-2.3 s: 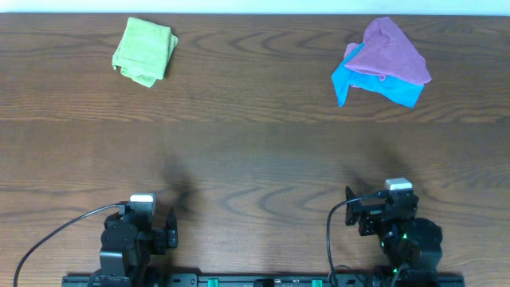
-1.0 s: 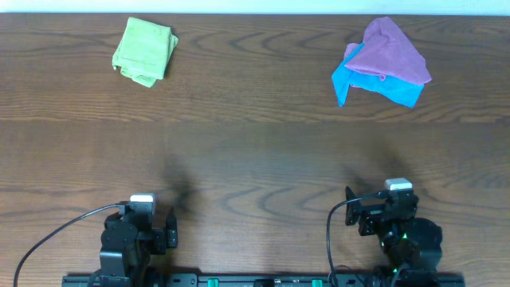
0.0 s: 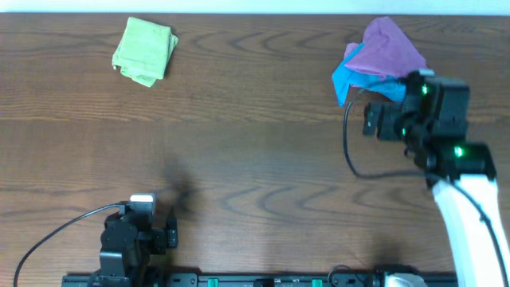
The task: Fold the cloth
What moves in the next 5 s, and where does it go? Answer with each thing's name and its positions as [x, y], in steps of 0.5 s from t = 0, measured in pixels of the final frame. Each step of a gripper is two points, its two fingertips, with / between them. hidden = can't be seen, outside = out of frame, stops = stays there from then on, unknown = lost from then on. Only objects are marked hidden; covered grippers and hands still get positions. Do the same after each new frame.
purple cloth: [388, 54] [388, 54] [388, 54] [388, 54] [388, 54] [386, 53] [385, 51] [396, 56] [401, 71] [324, 113] [249, 145]
robot's right gripper: [366, 108]/[410, 111] [365, 68]/[407, 70] [359, 51]/[399, 52] [368, 41]/[404, 47] [367, 38]/[392, 46] [376, 42]/[406, 53] [383, 51]/[402, 58] [397, 49]/[397, 49] [405, 58]/[405, 58] [319, 85]/[319, 85] [246, 129]/[246, 129]

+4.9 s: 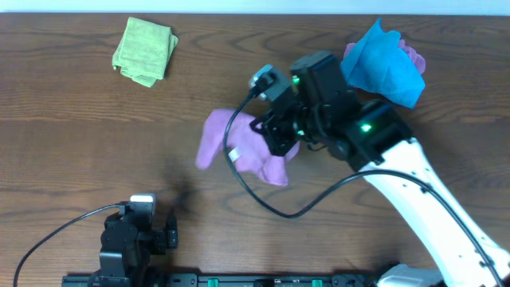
purple cloth: [250, 145] [246, 147] [241, 148] [239, 149] [239, 149] [239, 149] [238, 149] [243, 147] [258, 138] [268, 130] [268, 130]
robot's left gripper: [132, 208]/[172, 211] [132, 208]/[172, 211] [132, 208]/[172, 211] [132, 208]/[172, 210] [132, 208]/[172, 210] [132, 208]/[172, 210] [132, 208]/[172, 210] [135, 199]/[175, 202] [146, 193]/[181, 188] [149, 193]/[178, 183] [150, 193]/[178, 183]
robot's right gripper: [251, 126]/[251, 126] [259, 114]/[287, 100] [279, 164]/[302, 153] [283, 178]/[301, 164] [284, 170]/[300, 154] [282, 176]/[296, 159] [282, 168]/[285, 164] [283, 148]/[283, 148] [298, 100]/[298, 100] [291, 99]/[324, 80] [277, 146]/[301, 133]

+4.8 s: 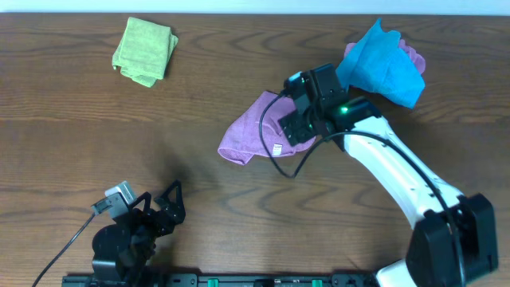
purple cloth: [268, 130] [268, 130] [267, 132] [267, 137] [249, 126] [265, 125] stops
robot's left gripper: [150, 193]/[178, 183] [150, 193]/[178, 183] [150, 193]/[178, 183] [151, 193]/[179, 183] [155, 194]/[182, 184] [155, 194]/[181, 184] [164, 196]/[187, 185] [180, 186]/[205, 165] [209, 182]/[232, 160] [221, 177]/[243, 156] [233, 166]/[245, 154]
robot's right gripper: [283, 128]/[311, 111] [275, 144]/[296, 134] [289, 143]/[289, 143] [282, 131]/[282, 131] [243, 100]/[243, 100] [261, 92]/[277, 84] [280, 95]/[309, 87] [301, 117]/[330, 116] [303, 123]/[331, 124] [300, 123]/[329, 124] [300, 128]/[328, 130]

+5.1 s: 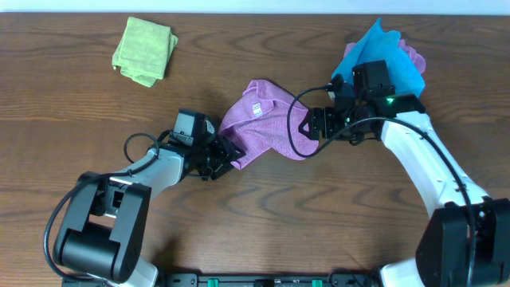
purple cloth: [265, 125] [267, 123] [267, 122] [267, 122] [267, 122] [266, 122] [272, 108] [265, 86] [267, 81] [270, 78] [281, 93]
robot's left gripper: [233, 165]/[244, 154] [238, 151]/[238, 151] [235, 149]/[236, 149] [235, 149]/[235, 148] [235, 149]/[235, 148] [235, 149]/[236, 149] [221, 108]/[222, 107] [212, 56]/[212, 56] [208, 40]/[208, 40] [196, 51]/[196, 51] [199, 95]/[199, 95]
robot's right gripper: [300, 128]/[328, 130] [299, 130]/[327, 130] [300, 143]/[323, 143] [300, 142]/[319, 144] [299, 140]/[315, 142] [305, 145]/[305, 145] [312, 115]/[312, 115] [328, 81]/[328, 81] [324, 53]/[324, 53] [323, 55]/[323, 55] [328, 88]/[328, 88]

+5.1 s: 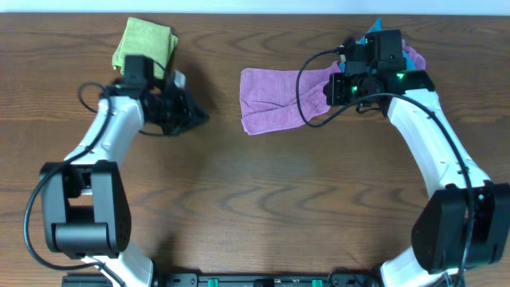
purple cloth: [285, 98] [285, 98] [285, 98] [285, 98] [285, 97] [285, 97] [285, 95] [281, 107] [280, 113] [283, 108] [283, 103]
robot's left gripper: [207, 115]/[207, 115] [230, 138]/[244, 128] [245, 140]/[258, 129] [252, 138]/[264, 126] [249, 130]/[258, 121] [253, 129]/[259, 122] [256, 117]/[256, 117] [240, 130]/[241, 130] [239, 149]/[240, 149] [250, 124]/[250, 123] [245, 94]/[245, 94]
robot's right gripper: [325, 89]/[325, 89] [325, 89]/[325, 89] [325, 89]/[325, 89] [325, 89]/[325, 89] [325, 89]/[325, 89] [325, 89]/[325, 89] [325, 89]/[325, 89] [313, 118]/[313, 118] [319, 142]/[319, 142] [323, 121]/[323, 121] [327, 104]/[327, 104]

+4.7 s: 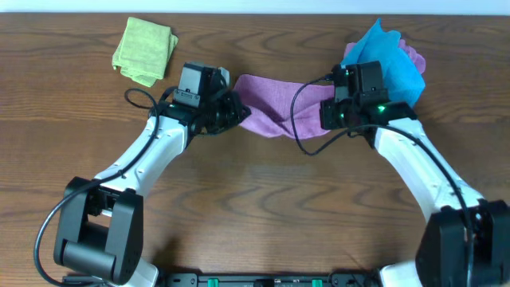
robot's left gripper: [249, 112]/[250, 112] [244, 90]/[244, 90] [246, 81]/[247, 81] [244, 87]/[247, 85] [229, 90]/[237, 86] [248, 91]/[249, 91] [244, 96]/[244, 96] [245, 102]/[246, 102] stops
robot's right gripper: [325, 109]/[325, 109] [334, 98]/[334, 98] [336, 94]/[336, 94] [329, 96]/[343, 95] [330, 93]/[352, 93] [335, 105]/[355, 114] [327, 124]/[343, 135] [331, 117]/[346, 129] [327, 112]/[340, 123] [326, 113]/[326, 113] [326, 112]/[326, 112]

